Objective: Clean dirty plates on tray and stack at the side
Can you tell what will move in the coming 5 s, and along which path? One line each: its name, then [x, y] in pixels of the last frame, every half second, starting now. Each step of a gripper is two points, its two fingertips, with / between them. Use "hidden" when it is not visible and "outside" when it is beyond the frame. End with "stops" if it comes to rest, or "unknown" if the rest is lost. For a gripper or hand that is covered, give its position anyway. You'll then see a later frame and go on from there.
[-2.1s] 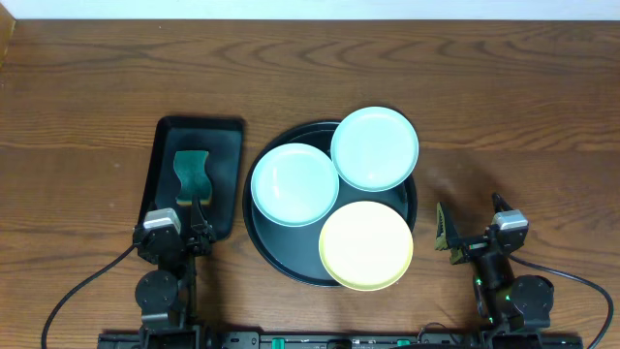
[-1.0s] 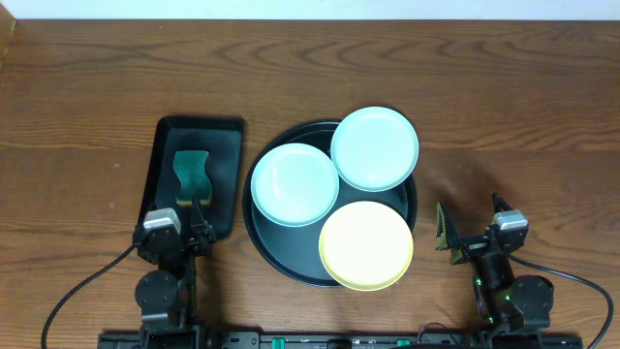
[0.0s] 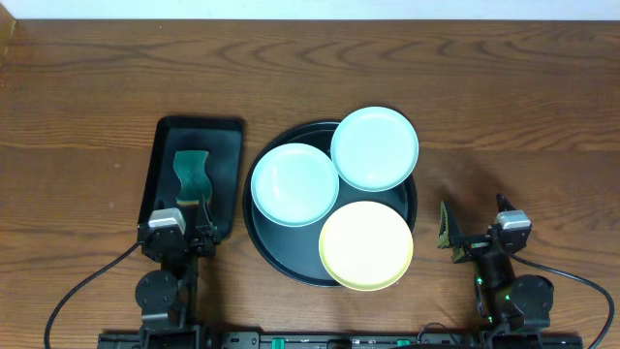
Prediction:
left gripper: [159, 200]/[203, 198] [176, 191]/[207, 187] [193, 183]/[211, 176] [199, 183]/[216, 175] [195, 184]/[214, 176] [174, 183]/[198, 175] [168, 182]/[194, 174] [167, 182]/[193, 174] [169, 181]/[195, 174] stops
right gripper: [443, 201]/[500, 194] [442, 192]/[470, 168] [441, 184]/[441, 143] [426, 154]/[415, 115] [398, 136]/[386, 103] [348, 156]/[345, 122] [328, 175]/[327, 144] [320, 188]/[318, 161] [321, 188]/[319, 161] [322, 187]/[321, 162] [324, 184]/[323, 167]

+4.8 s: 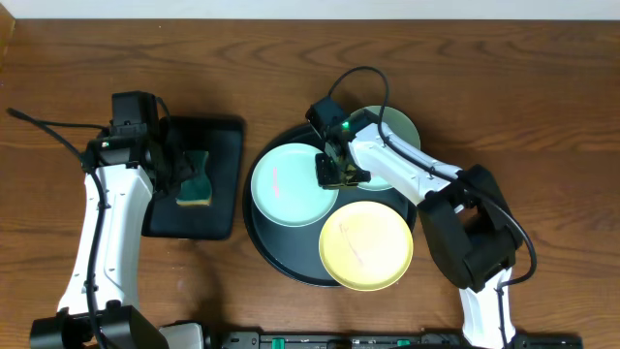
green and yellow sponge: [193, 177] [193, 177] [193, 177] [194, 178] [194, 172] [195, 164] [239, 164] [271, 177] [287, 182] [284, 183] [281, 179]
left gripper: [170, 180]/[197, 174] [174, 176]/[203, 173] [180, 176]/[206, 174] [185, 177]/[203, 176] [186, 171]/[202, 169] [186, 163]/[202, 161] [232, 164]/[248, 161] [263, 175]/[279, 176] [280, 179]/[295, 181] [275, 181]/[291, 181] [272, 177]/[288, 176]

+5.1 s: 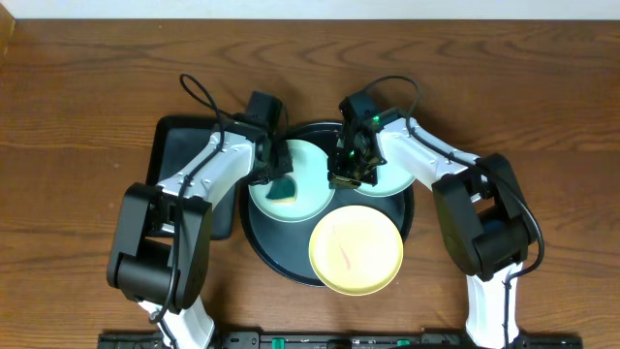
green and yellow sponge: [281, 178] [273, 189] [292, 178] [265, 187] [283, 177] [277, 168] [230, 147] [198, 144] [193, 144] stops
mint green plate: [292, 180] [290, 184] [290, 182] [290, 184] [290, 184] [290, 183] [290, 189] [294, 171] [300, 142] [309, 123] [308, 132]
left gripper: [272, 176]/[288, 175] [265, 187]/[281, 187] [285, 175]/[300, 177] [259, 185]/[274, 186] [276, 176]/[291, 178] [270, 167]/[285, 169] [222, 145]/[239, 144] [189, 141]/[206, 139] [184, 142]/[201, 139] stops
right gripper: [329, 182]/[330, 173] [327, 182]/[328, 173] [327, 183]/[328, 174] [327, 183]/[328, 174] [327, 183]/[328, 174] [327, 183]/[328, 174] [324, 186]/[325, 176] [319, 181]/[320, 173] [324, 160]/[329, 154] [334, 146]/[341, 141] [334, 153]/[340, 147]

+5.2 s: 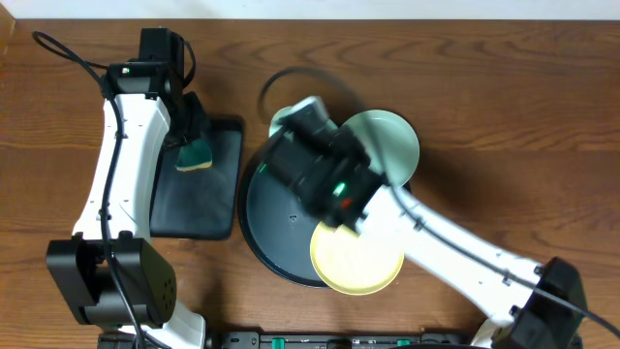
green and yellow sponge: [193, 144] [193, 144] [193, 144] [193, 144] [193, 144] [193, 144] [193, 144] [193, 144] [193, 144] [195, 144] [207, 143]
mint green plate: [304, 142] [355, 122] [448, 112] [478, 147] [466, 171] stops
mint green plate: [375, 152] [375, 152] [375, 152] [375, 152] [375, 152] [375, 152] [375, 152] [366, 150] [345, 153] [303, 177] [301, 178]
left gripper: [184, 142]/[201, 139] [184, 142]/[201, 139] [184, 142]/[201, 139] [184, 142]/[201, 139] [184, 142]/[201, 139] [184, 142]/[201, 139] [184, 142]/[201, 139] [184, 142]/[201, 139] [184, 142]/[201, 139] [186, 142]/[203, 139] [199, 140]/[215, 139]
right gripper: [331, 159]/[336, 152] [392, 131]/[394, 124] [488, 122]/[490, 115] [513, 157]/[516, 149] [500, 177]/[503, 168] [470, 165]/[471, 155] [422, 145]/[422, 133] [403, 143]/[403, 132] [382, 148]/[381, 139] [339, 165]/[337, 157] [338, 169]/[337, 160]

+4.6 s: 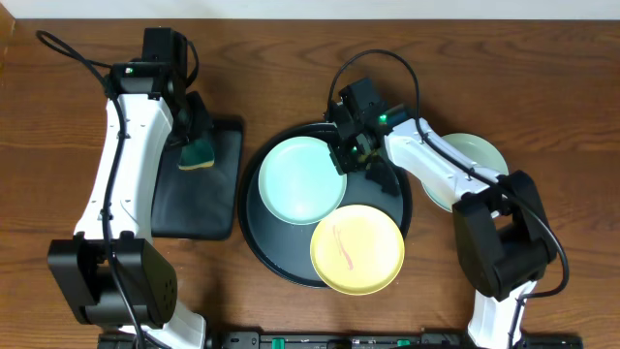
green and yellow sponge: [196, 144] [209, 142] [227, 142] [263, 160] [295, 178] [304, 179] [302, 182] [306, 183] [294, 177] [302, 191] [308, 175]
left gripper: [187, 142]/[203, 139] [201, 140]/[218, 139] [219, 140]/[236, 139] [255, 157]/[271, 157] [288, 174]/[302, 177] [296, 176]/[312, 177] [295, 180]/[310, 180] [298, 181]/[314, 181] [286, 177]/[300, 174] [295, 187]/[310, 190] [300, 174]/[316, 174]

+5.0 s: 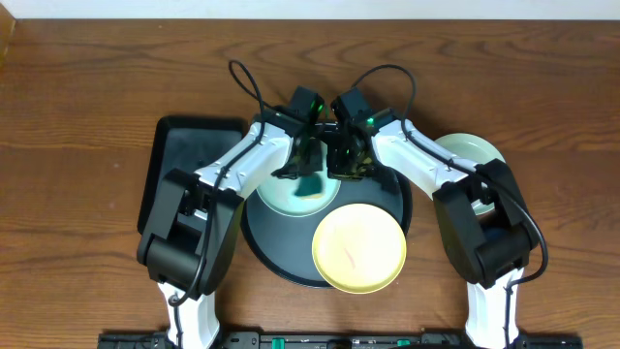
green and yellow sponge: [308, 175] [305, 177] [300, 175] [279, 179] [306, 178] [280, 173] [304, 188] [281, 161] [223, 141] [207, 136] [207, 136]
mint green plate: [298, 176] [298, 176] [297, 176] [297, 176] [297, 176] [297, 176] [298, 179] [297, 178] [316, 166] [330, 147] [337, 135]
left gripper: [300, 174]/[316, 174] [298, 175]/[313, 176] [294, 174]/[309, 174] [271, 178]/[287, 178] [299, 175]/[314, 177] [272, 172]/[288, 172] [297, 184]/[312, 186] [273, 158]/[289, 160] [214, 138]/[230, 135] [199, 133]/[214, 128] [199, 133]/[214, 128]
right gripper: [331, 173]/[331, 164] [331, 173]/[331, 164] [331, 173]/[331, 164] [331, 173]/[331, 164] [331, 173]/[331, 164] [331, 173]/[331, 164] [331, 174]/[331, 165] [331, 174]/[331, 165] [347, 164]/[347, 155] [355, 153]/[358, 146] [358, 147]/[363, 141]

